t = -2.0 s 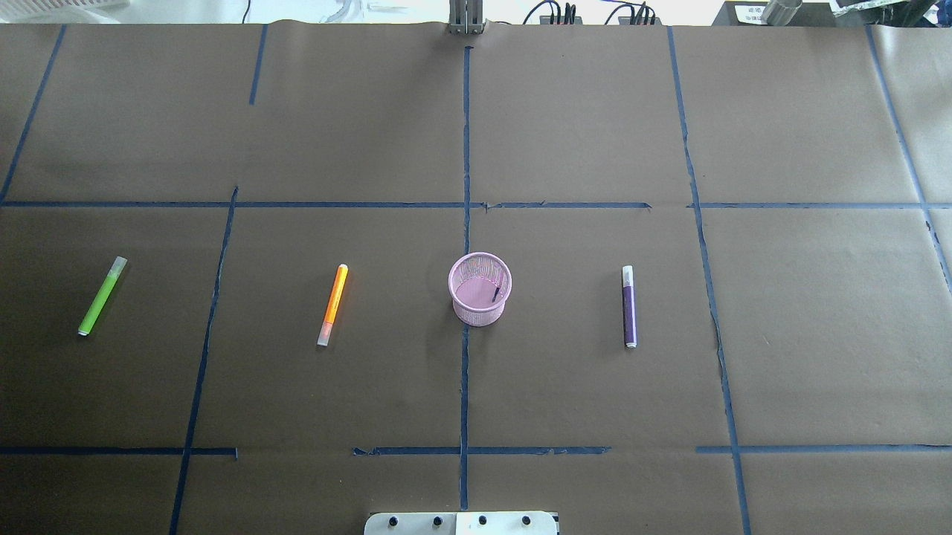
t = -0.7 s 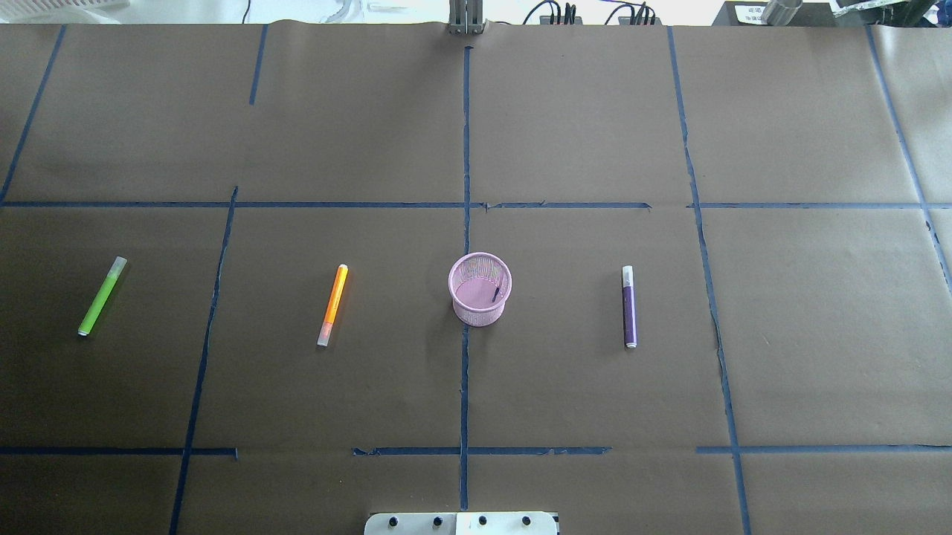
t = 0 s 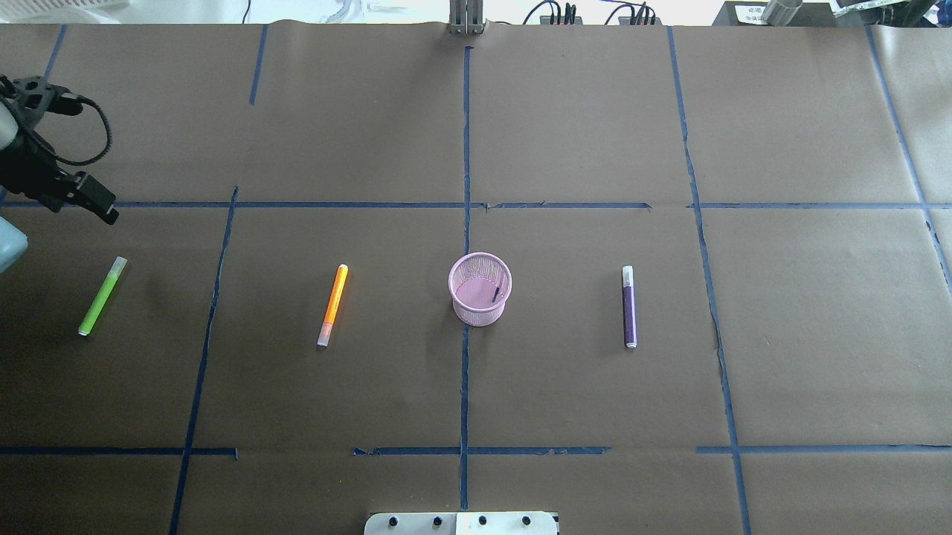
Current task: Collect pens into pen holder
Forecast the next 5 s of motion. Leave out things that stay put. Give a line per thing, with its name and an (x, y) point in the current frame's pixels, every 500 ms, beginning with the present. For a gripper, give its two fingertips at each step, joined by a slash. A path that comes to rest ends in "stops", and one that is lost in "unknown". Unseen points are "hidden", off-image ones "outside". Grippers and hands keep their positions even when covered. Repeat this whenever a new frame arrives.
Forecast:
robot's left gripper: (61, 207)/(112, 219) (74, 229)/(121, 249) (56, 248)/(103, 268) (62, 248)/(110, 266) (70, 249)/(117, 267) (70, 252)/(117, 270) (78, 255)/(123, 272) (85, 251)/(129, 270) (89, 258)/(132, 277) (91, 263)/(131, 282) (99, 270)/(128, 283)

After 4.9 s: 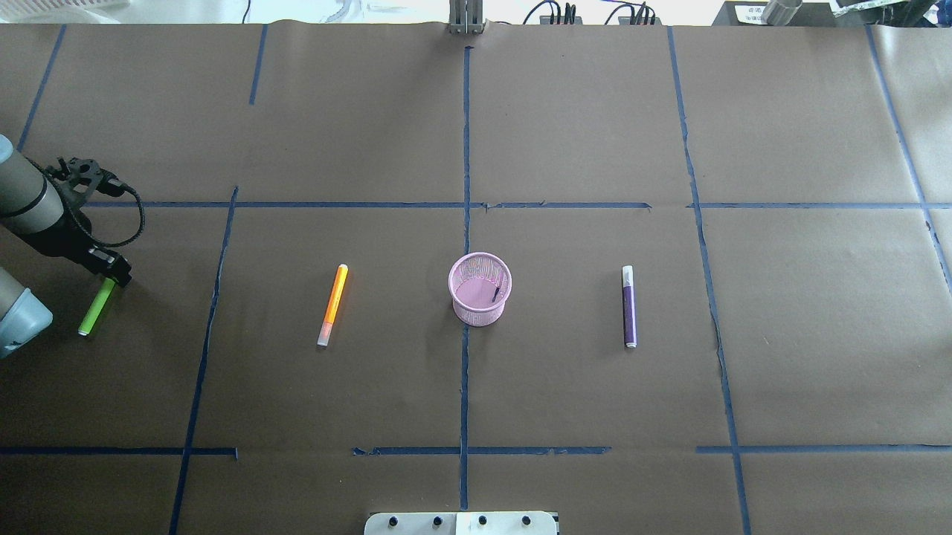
green highlighter pen: (103, 296) (100, 296) (138, 248) (178, 200) (236, 166) (347, 174) (439, 222) (479, 240) (463, 203) (466, 224) (468, 239)
robot's left gripper: (98, 269)/(128, 283) (112, 275)/(120, 279) (119, 264)/(127, 267) (147, 201)/(155, 206) (243, 131)/(251, 135) (352, 147)/(361, 150) (452, 208)/(460, 211) (479, 219)/(488, 223) (454, 172)/(464, 175) (459, 200)/(468, 202) (463, 218)/(472, 220)

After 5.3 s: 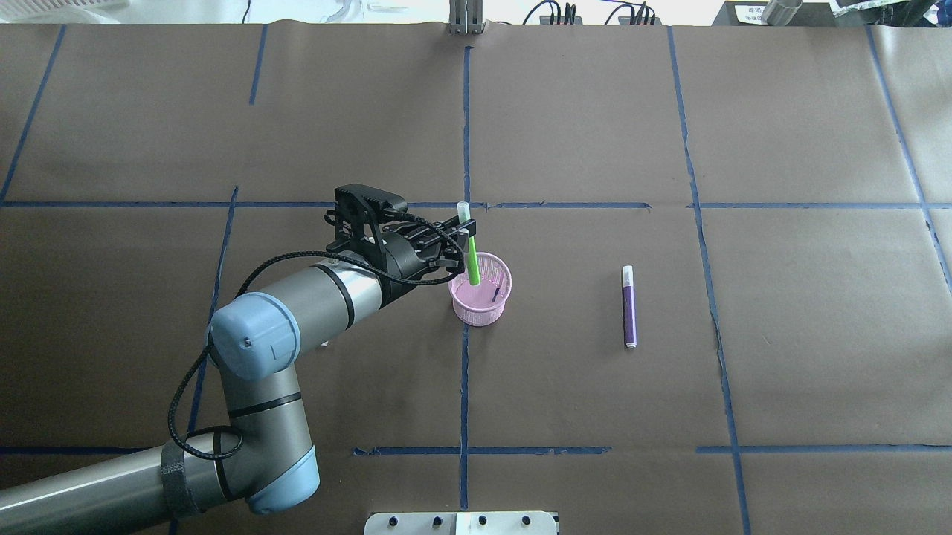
green highlighter pen: (470, 244) (472, 259) (474, 275) stops
robot's left gripper: (465, 222)/(475, 225) (449, 221)/(491, 235) (422, 196)/(471, 211) (364, 167)/(412, 178) (304, 175)/(352, 180) (265, 194)/(315, 203) (259, 198)/(309, 207) (257, 193)/(307, 202) (254, 194)/(304, 202) (262, 215)/(313, 224) (290, 252)/(340, 270)

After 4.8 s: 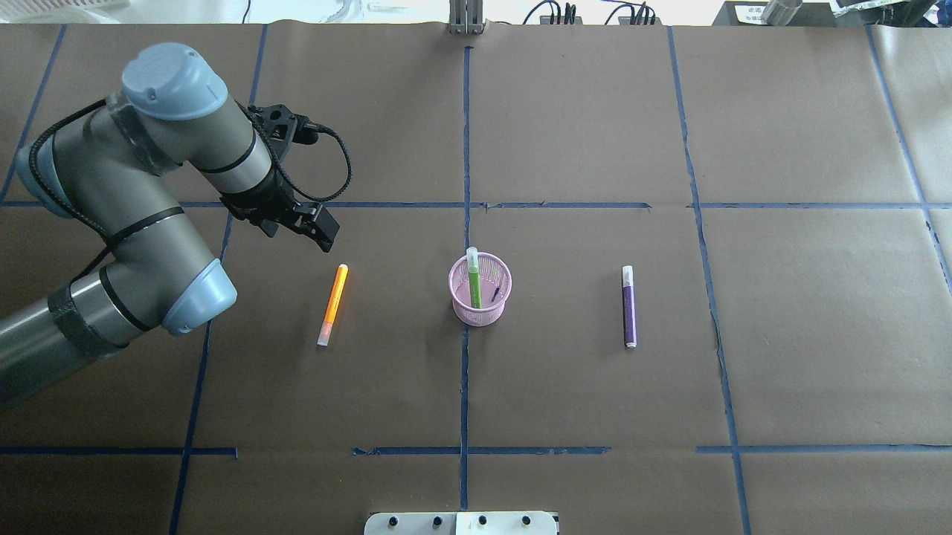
yellow highlighter pen: hidden (933, 174) (829, 135) (715, 113) (598, 124) (537, 162) (497, 205) (482, 245) (481, 257) (482, 266) (484, 275)
robot's left gripper: (279, 235)/(329, 249) (298, 267)/(346, 287) (299, 286)/(346, 308) (303, 296)/(350, 318) (306, 301)/(353, 324) stops
robot's right gripper: outside outside (821, 143)/(829, 141) (711, 116)/(719, 115) (580, 131)/(590, 131) (523, 173)/(534, 171) (488, 213)/(499, 210) (475, 257)/(486, 254) (476, 266)/(486, 262) (462, 256)/(487, 248) (459, 241)/(517, 226)

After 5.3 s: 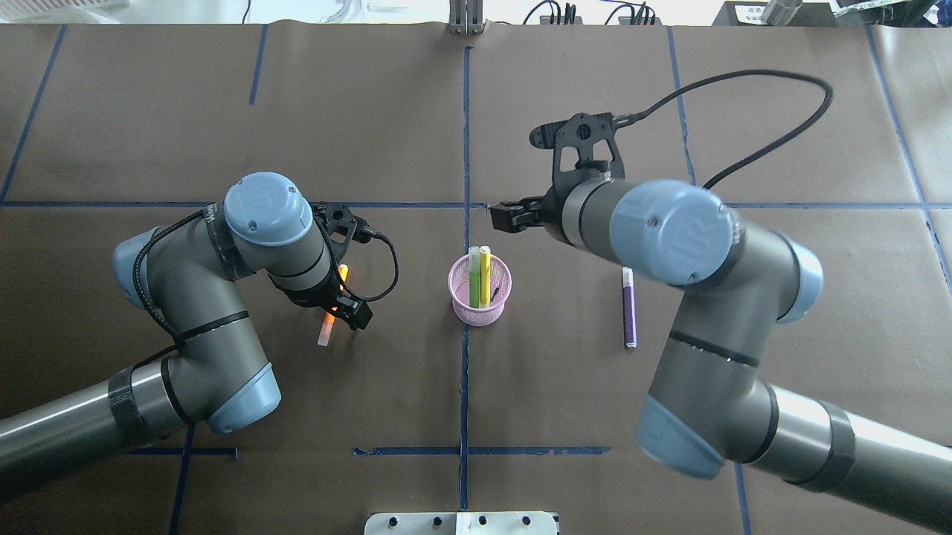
orange highlighter pen: (333, 305) (333, 305) (333, 305) (334, 305) (335, 305) (335, 297) (335, 283) (336, 253) (345, 226) (357, 198) (384, 165)
robot's left gripper: (309, 301)/(356, 324) (309, 301)/(355, 324) (309, 303)/(353, 325) (317, 307)/(348, 322) (326, 308)/(341, 316) (328, 301)/(337, 305) (330, 287)/(338, 291) (330, 253)/(339, 257) (337, 230)/(347, 233) (351, 205)/(361, 208) (378, 172)/(389, 174)
robot's right gripper: (504, 211)/(564, 198) (573, 223)/(632, 213) (586, 249)/(643, 241) (586, 253)/(643, 244) (585, 252)/(641, 244) (584, 252)/(641, 244) (588, 256)/(644, 248) (593, 275)/(648, 271) (594, 289)/(648, 288) stops

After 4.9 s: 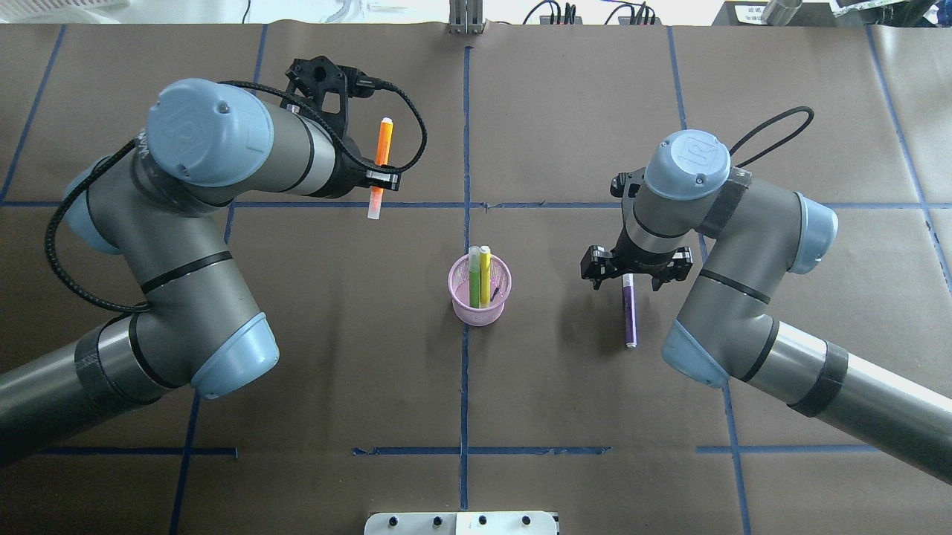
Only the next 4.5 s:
orange highlighter pen: (381, 168) (407, 143) (450, 193) (458, 223) (464, 252) (468, 268) (470, 279) stops
robot's left gripper: (375, 176)/(386, 179) (405, 155)/(416, 155) (449, 201)/(459, 202) (458, 250)/(467, 251) (462, 265)/(471, 266) (453, 263)/(490, 268) (432, 241)/(487, 252) (362, 177)/(417, 185) (245, 152)/(298, 156) (195, 135)/(247, 136)
robot's right gripper: (596, 286)/(650, 286) (600, 286)/(654, 288) (601, 286)/(655, 288) (600, 286)/(654, 288) (600, 287)/(654, 288) (599, 287)/(653, 288) (599, 287)/(653, 289) (601, 290)/(653, 291) (606, 294)/(651, 295) (616, 301)/(634, 301)

